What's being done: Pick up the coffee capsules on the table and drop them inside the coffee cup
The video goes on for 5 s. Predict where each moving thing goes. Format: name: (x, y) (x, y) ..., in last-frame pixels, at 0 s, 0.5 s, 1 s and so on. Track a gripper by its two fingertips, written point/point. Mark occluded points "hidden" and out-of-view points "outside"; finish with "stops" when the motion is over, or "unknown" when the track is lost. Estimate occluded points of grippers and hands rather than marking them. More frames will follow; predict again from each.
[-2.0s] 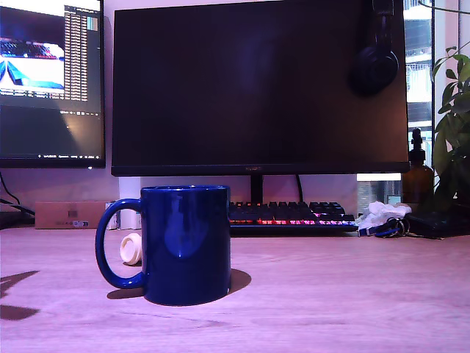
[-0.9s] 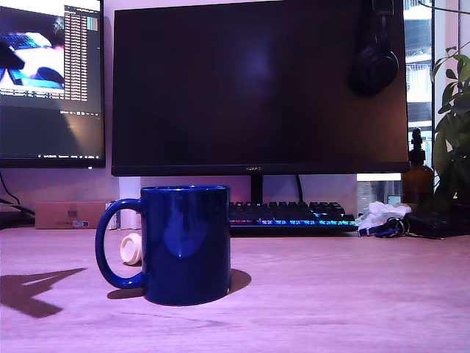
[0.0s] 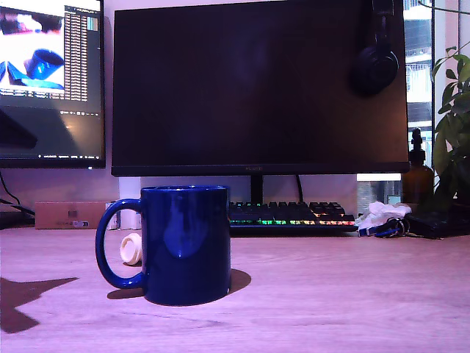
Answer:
gripper: (35, 144)/(35, 144) (37, 149)/(43, 146) (45, 207)/(66, 199) (67, 220)/(85, 217) (72, 231)/(93, 228) (81, 224)/(103, 222) (110, 193)/(130, 191) (138, 221)/(158, 220) (143, 256)/(165, 257) stops

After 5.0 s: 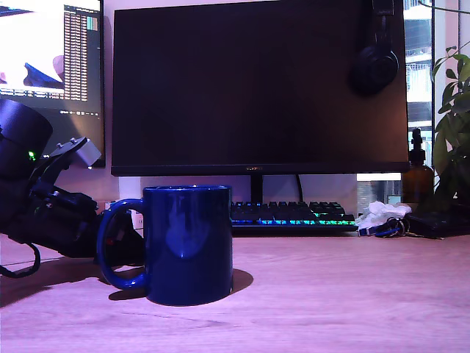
white coffee capsule: hidden hidden (140, 247) (136, 213) (133, 164) (157, 140) (186, 140) (185, 145) hidden hidden hidden
gripper: (140, 256)/(162, 259) (144, 257)/(157, 259) (144, 253)/(157, 255) (138, 222)/(152, 221) (136, 176)/(148, 172) (167, 153)/(176, 144) (192, 158)/(202, 149) (190, 160)/(201, 151) (183, 170)/(202, 156) (185, 169)/(199, 158) (191, 166)/(191, 166)

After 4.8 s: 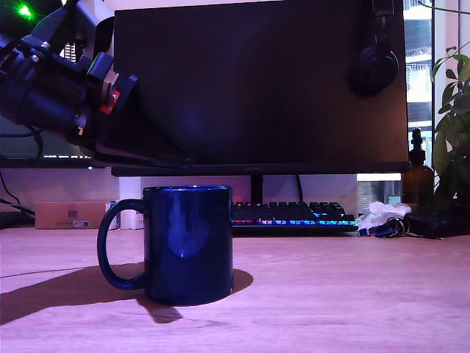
blue coffee capsule: hidden hidden (241, 230) (183, 297) stops
gripper: (189, 166)/(195, 162) (179, 159)/(179, 159) (146, 141)/(146, 141) (73, 143)/(74, 143) (48, 94)/(48, 94) (8, 58)/(8, 58) (3, 93)/(3, 93) (54, 77)/(54, 77) (99, 138)/(99, 138) (116, 183)/(116, 183) (115, 189)/(124, 184)

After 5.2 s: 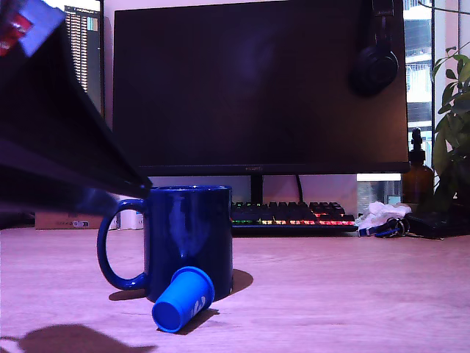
blue coffee capsule: (184, 299) (184, 299) (184, 299) (184, 299) (184, 299) (184, 299) (179, 299) (183, 262) (196, 201) (209, 140) (186, 138)
gripper: (114, 205)/(140, 189) (95, 252)/(151, 224) (116, 288)/(173, 271) (147, 280)/(200, 265) (167, 305)/(222, 296) (164, 317)/(211, 311) (162, 316)/(197, 313) (174, 311)/(196, 308) (199, 260)/(220, 251) (205, 159)/(222, 143) (181, 138)/(197, 128)

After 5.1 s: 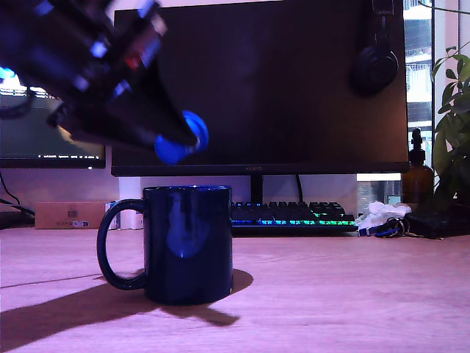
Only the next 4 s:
blue coffee capsule: (181, 138) (193, 157) (190, 172) (187, 174) hidden hidden hidden hidden hidden
gripper: (179, 150)/(195, 142) (190, 172)/(206, 166) (187, 185)/(203, 180) (178, 190)/(200, 184) (169, 194)/(219, 177) (180, 156)/(205, 143) (168, 101)/(169, 100) (82, 79)/(82, 78) (5, 41)/(6, 41)

